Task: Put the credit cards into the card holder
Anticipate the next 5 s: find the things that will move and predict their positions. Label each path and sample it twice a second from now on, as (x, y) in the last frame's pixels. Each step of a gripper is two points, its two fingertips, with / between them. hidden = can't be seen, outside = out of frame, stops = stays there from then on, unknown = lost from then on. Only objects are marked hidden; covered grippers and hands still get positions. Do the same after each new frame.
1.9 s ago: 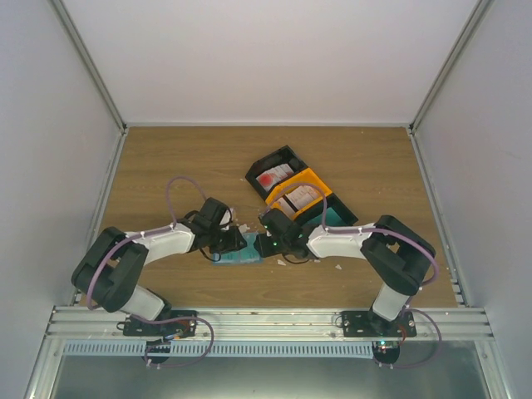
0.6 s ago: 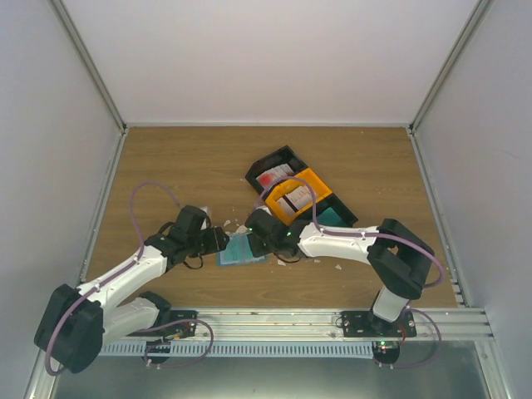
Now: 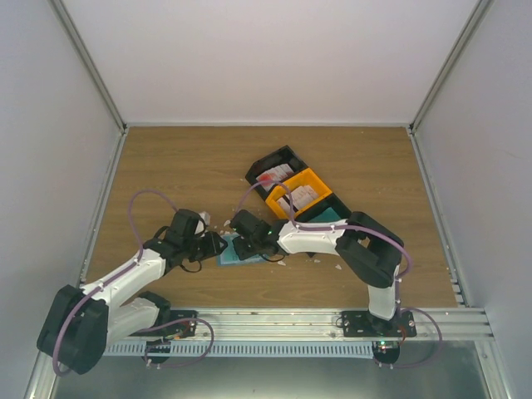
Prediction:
robot's left gripper: (217, 247)/(226, 244) (220, 248)/(228, 245) (220, 249)/(229, 246) (225, 251)/(232, 248) (231, 250)/(239, 246) (244, 248)/(253, 244) (247, 243)/(259, 239) (266, 241)/(277, 239) (285, 243)/(293, 241) (291, 238)/(298, 237) (292, 239)/(299, 238)
robot's right gripper: (237, 248)/(244, 245) (240, 247)/(243, 245) (240, 247)/(243, 246) (240, 247)/(243, 246) (246, 240)/(253, 238) (275, 226)/(289, 224) (304, 220)/(319, 219) (310, 229)/(322, 227) (305, 229)/(318, 226) (304, 229)/(313, 226) (301, 228)/(310, 226)

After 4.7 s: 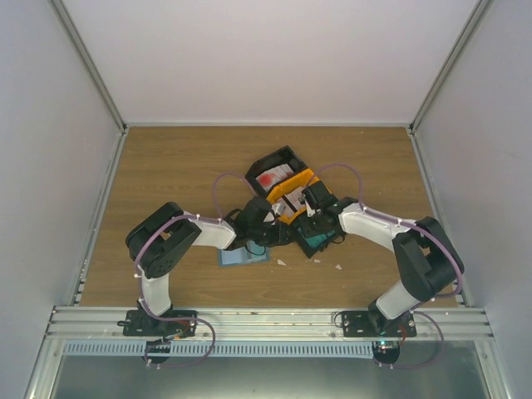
teal credit card: (323, 229) (323, 229) (323, 229) hidden (321, 231) (321, 231) (317, 221) (306, 214) (277, 230) (258, 246) (249, 244)
robot's left gripper: (291, 239)/(298, 238) (292, 238)/(299, 237) (292, 238)/(299, 237) (291, 237)/(298, 236) (283, 232)/(290, 231) (280, 231)/(287, 230) (280, 232)/(286, 231) (268, 217)/(280, 216) (226, 218)/(252, 216) (208, 247)/(232, 244) (209, 251)/(222, 247)
robot's right gripper: (302, 229)/(312, 226) (300, 230)/(309, 227) (298, 236)/(304, 234) (299, 233)/(310, 230) (298, 239)/(304, 237) (298, 234)/(301, 233) (302, 227)/(303, 227) (311, 206)/(312, 206) (277, 226)/(277, 226) (255, 242)/(255, 242) (249, 240)/(249, 240)

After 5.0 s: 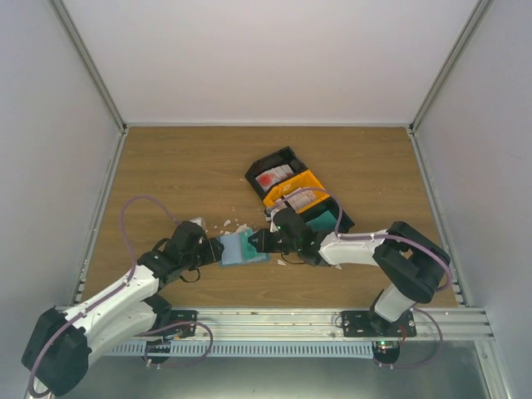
teal credit card: (249, 244) (247, 245) (246, 246) (243, 246) stops
robot's left gripper: (210, 250)/(223, 246) (215, 249)/(226, 245) (214, 255)/(223, 252) (215, 254)/(222, 252) (217, 254)/(223, 252) (219, 255)/(226, 253) (221, 255)/(227, 254) (223, 255)/(230, 252) (227, 253)/(233, 251) (225, 252)/(232, 250) (216, 241)/(229, 238)
robot's right gripper: (249, 240)/(250, 240) (251, 242)/(251, 242) (246, 242)/(247, 242) (244, 241)/(245, 241) (241, 242)/(241, 242) (238, 242)/(241, 243) (236, 238)/(249, 240) (238, 239)/(255, 239) (233, 242)/(247, 238) (231, 242)/(247, 236) (253, 233)/(273, 229)

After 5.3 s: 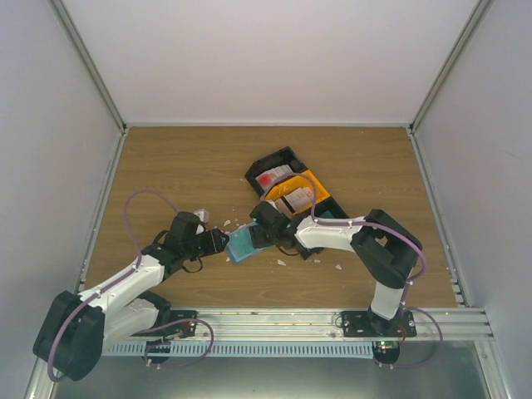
teal credit card: hidden hidden hidden hidden hidden hidden (265, 221) (250, 226) (246, 228) (236, 238) (237, 242)
robot's left gripper: (215, 241)/(228, 238) (221, 242)/(234, 239) (224, 242)/(237, 239) (224, 242)/(237, 239) (225, 242)/(237, 239) (231, 236)/(245, 233) (244, 231)/(251, 230) (247, 228)/(248, 228) (241, 230)/(241, 230) (232, 239)/(232, 239) (234, 243)/(234, 243)
robot's right gripper: (252, 236)/(271, 232) (259, 231)/(277, 229) (294, 234)/(312, 233) (293, 237)/(301, 235) (300, 233)/(301, 233) (294, 215)/(295, 215) (265, 211)/(265, 211) (252, 217)/(252, 217) (259, 221)/(269, 220) (260, 239)/(274, 235) (263, 243)/(276, 239)

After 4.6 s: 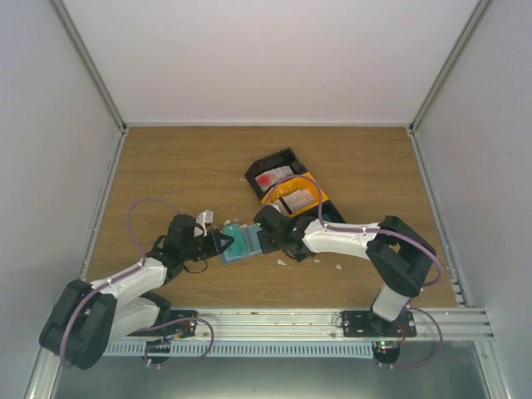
robot's left gripper: (232, 240)/(232, 239) (234, 243)/(234, 243) (235, 246)/(235, 246) (238, 243)/(238, 243) (240, 244)/(240, 244) (239, 245)/(240, 245) (244, 243)/(245, 243) (247, 242)/(247, 242) (245, 244)/(251, 241) (239, 246)/(246, 243) (245, 245)/(248, 244)

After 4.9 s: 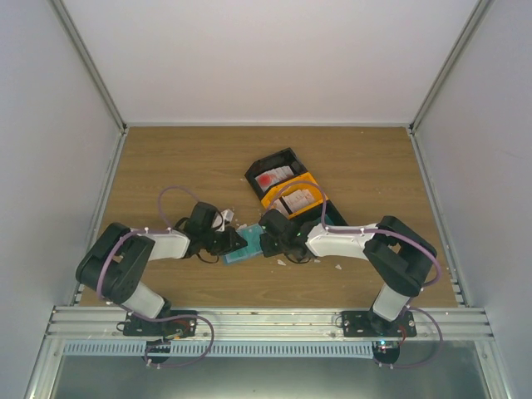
robot's left gripper: (244, 245)/(246, 244) (248, 245)/(251, 244) (239, 240)/(245, 239) (217, 246)/(227, 243) (215, 248)/(223, 244) (220, 247)/(227, 244) (229, 245)/(235, 243) (234, 246)/(239, 243) (231, 248)/(236, 245) (225, 231)/(232, 229) (237, 231)/(244, 229)
robot's right gripper: (261, 244)/(272, 241) (261, 240)/(274, 237) (268, 236)/(278, 235) (268, 236)/(276, 235) (267, 234)/(273, 233) (270, 232)/(271, 232) (263, 230)/(264, 230) (249, 237)/(250, 237) (240, 252)/(241, 252) (236, 253)/(244, 253) (241, 264)/(250, 262)

